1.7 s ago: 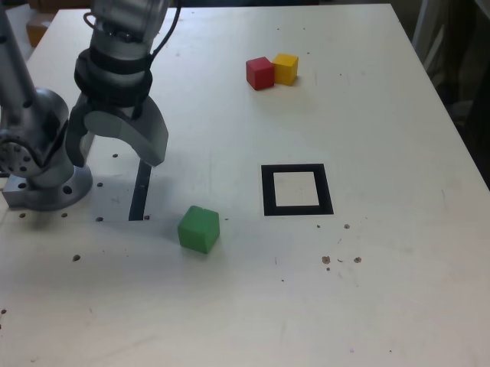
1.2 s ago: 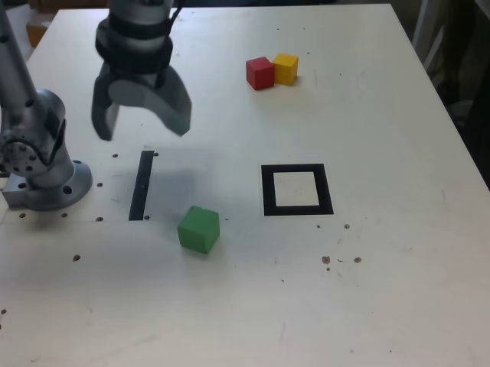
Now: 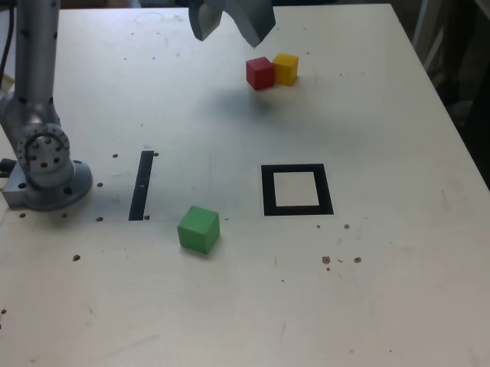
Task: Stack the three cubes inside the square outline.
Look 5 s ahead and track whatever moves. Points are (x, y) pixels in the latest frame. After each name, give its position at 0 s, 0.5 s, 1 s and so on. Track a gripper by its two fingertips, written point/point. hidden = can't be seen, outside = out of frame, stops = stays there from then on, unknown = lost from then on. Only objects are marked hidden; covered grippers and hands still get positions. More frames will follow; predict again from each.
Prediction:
red cube: (260, 73) (260, 73) (260, 73) (260, 73) (260, 73) (258, 69) (252, 49) (250, 40) (258, 78) (267, 125) (279, 157)
gripper: (262, 61)/(213, 35) (259, 80)/(219, 54) (260, 97)/(224, 73) (266, 102)/(231, 79) (265, 98)/(238, 80) (263, 92)/(246, 82) (262, 85)/(244, 75) (256, 57)/(235, 47) (277, 95)/(252, 85) (278, 152)/(249, 144) (301, 182)/(272, 177)

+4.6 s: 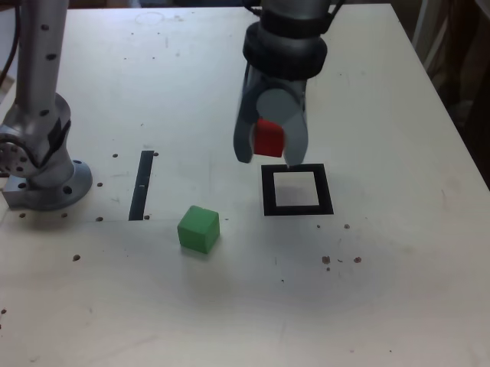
red cube: (269, 138) (281, 162) (291, 172) (295, 178) (299, 182) stops
gripper: (285, 163)/(256, 157) (297, 188)/(268, 182) (307, 199)/(278, 194) (320, 206)/(283, 200) (343, 206)/(274, 193) (318, 115)/(250, 105) (317, 31)/(256, 17) (306, 44)/(257, 21) (310, 77)/(267, 56) (305, 88)/(275, 73) (297, 77)/(283, 71)

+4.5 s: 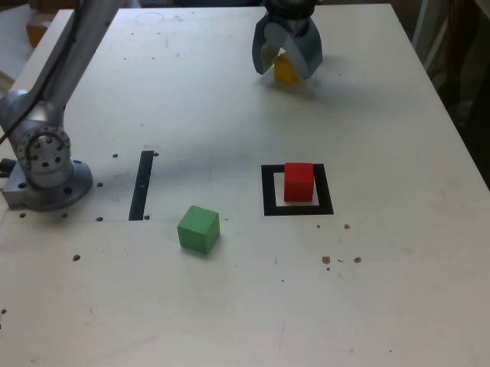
yellow cube: (289, 67) (289, 66) (289, 65) (310, 35) (293, 76) (292, 113) (290, 149) (295, 151) (299, 154) (297, 160) (304, 164)
gripper: (305, 88)/(275, 73) (297, 77)/(283, 71) (294, 70)/(286, 67) (317, 42)/(307, 39) (299, 86)/(286, 83) (286, 129)/(273, 127) (294, 158)/(281, 156) (300, 161)/(288, 160) (305, 162)/(292, 161) (331, 172)/(285, 166) (358, 175)/(287, 165)

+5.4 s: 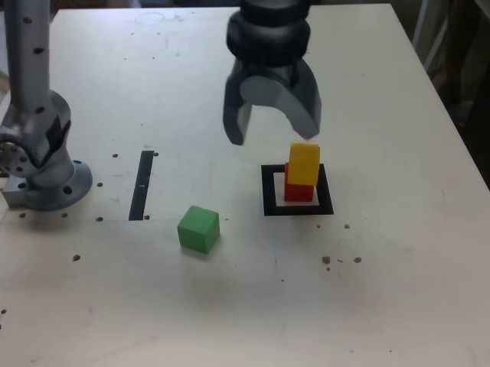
green cube: (199, 229) (199, 229) (199, 229) (199, 229) (198, 230) (196, 230) (195, 231) (196, 191) (199, 141) (282, 119) (309, 106)
gripper: (319, 147)/(247, 134) (217, 155)/(146, 128) (210, 235)/(141, 204) (229, 259)/(163, 225) (219, 259)/(166, 232) (197, 239)/(176, 230) (194, 234)/(184, 230) (189, 223)/(182, 220) (195, 147)/(191, 146) (280, 123)/(276, 122) (309, 109)/(305, 109)

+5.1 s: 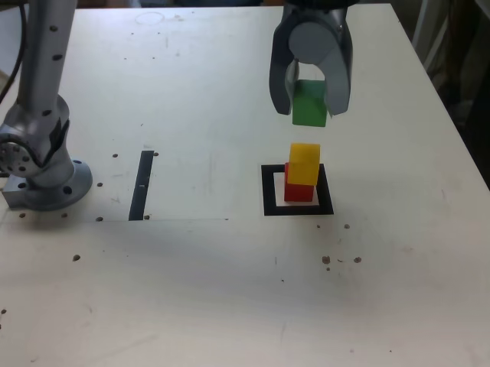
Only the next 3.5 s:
green cube: (310, 103) (304, 127) (304, 134) (304, 137) (304, 142) stops
gripper: (304, 109)/(301, 109) (298, 132)/(293, 130) (302, 143)/(293, 140) (333, 154)/(291, 142) (353, 157)/(282, 137) (342, 97)/(261, 86) (232, 104)/(155, 85) (172, 154)/(103, 129)

